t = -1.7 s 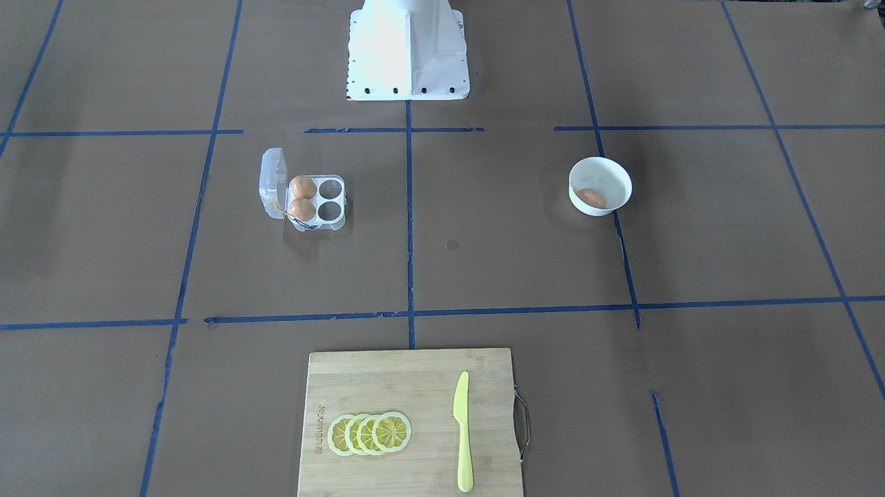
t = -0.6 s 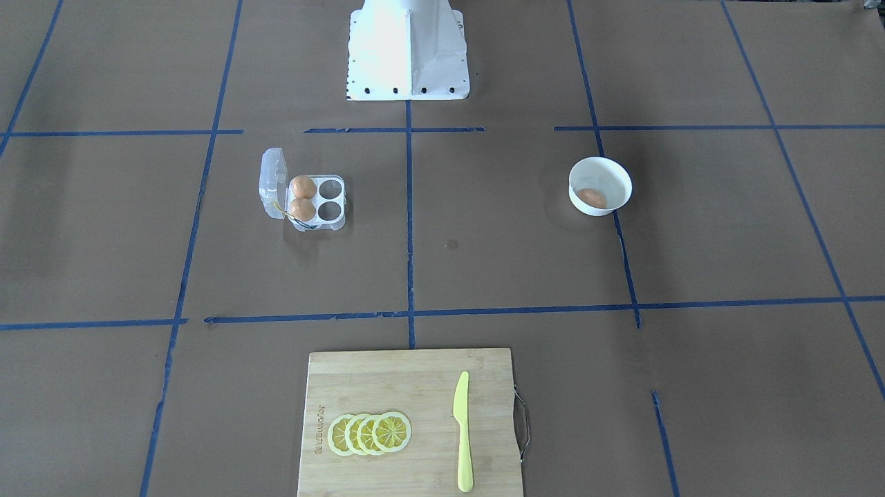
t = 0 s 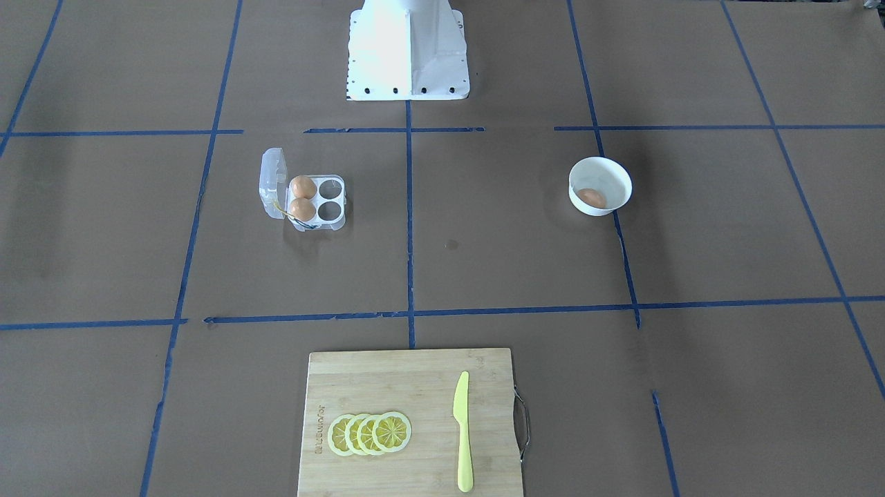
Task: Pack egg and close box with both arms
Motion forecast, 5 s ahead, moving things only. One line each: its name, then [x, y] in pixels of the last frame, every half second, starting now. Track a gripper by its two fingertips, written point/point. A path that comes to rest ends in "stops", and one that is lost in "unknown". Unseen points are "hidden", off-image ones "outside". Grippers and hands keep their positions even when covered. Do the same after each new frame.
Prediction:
brown egg: [592, 199] [592, 199] [592, 199] [592, 199] [592, 199] [592, 199] [592, 199] [591, 197] [587, 190] [585, 184] [584, 178]
robot's left gripper: outside outside [883, 221]/[825, 196] [765, 189]/[726, 178] [676, 185]/[648, 182] [635, 191]/[608, 194] [625, 189]/[599, 195] [621, 192]/[594, 198] [613, 192]/[587, 197] [607, 189]/[581, 194] [597, 182]/[570, 185]

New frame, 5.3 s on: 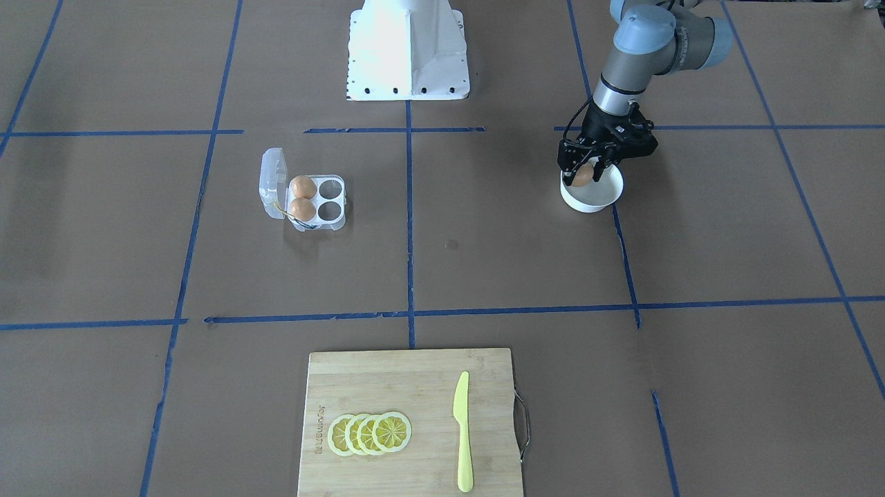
brown egg: [584, 175] [587, 181] [590, 187] [532, 181] [456, 172] [381, 163] [338, 164] [323, 170] stops
robot's left gripper: [593, 180]/[568, 184] [594, 182]/[569, 184] [610, 194]/[582, 194] [524, 204]/[493, 195] [440, 194]/[413, 169] [374, 175]/[353, 146] [341, 181]/[321, 153] [327, 187]/[306, 161] stops

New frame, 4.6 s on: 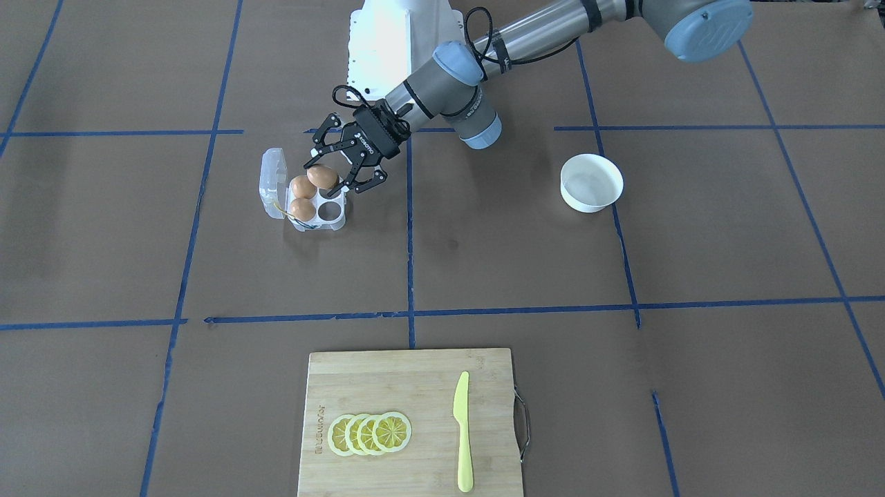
robot's left gripper: [327, 192]/[307, 168] [327, 191]/[306, 167] [326, 190]/[306, 166] [326, 190]/[305, 164] [328, 191]/[303, 161] [338, 188]/[301, 149] [434, 194]/[387, 162] [610, 209]/[548, 187] [838, 229]/[768, 218] outside outside

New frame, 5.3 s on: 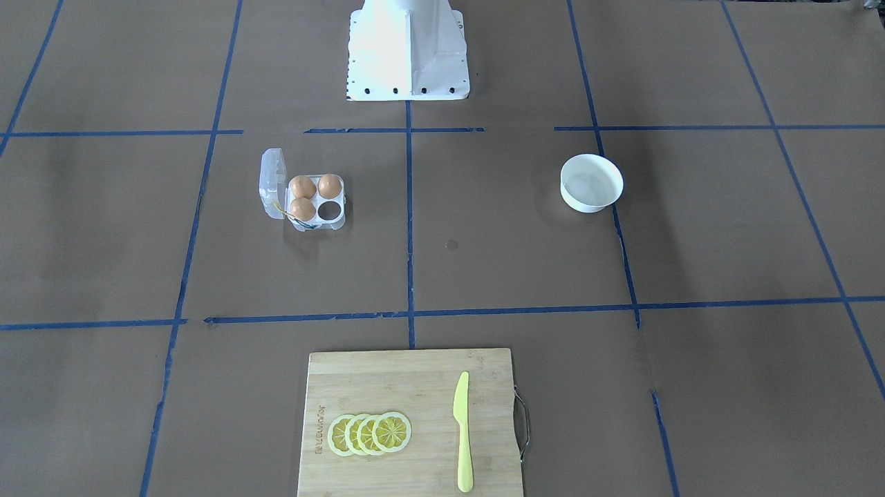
robot's right gripper: outside [110, 189]/[96, 191] [217, 182]/[217, 182] [300, 176]/[300, 176] [275, 192]/[275, 192] [172, 214]/[172, 214] [37, 207]/outside outside outside stops

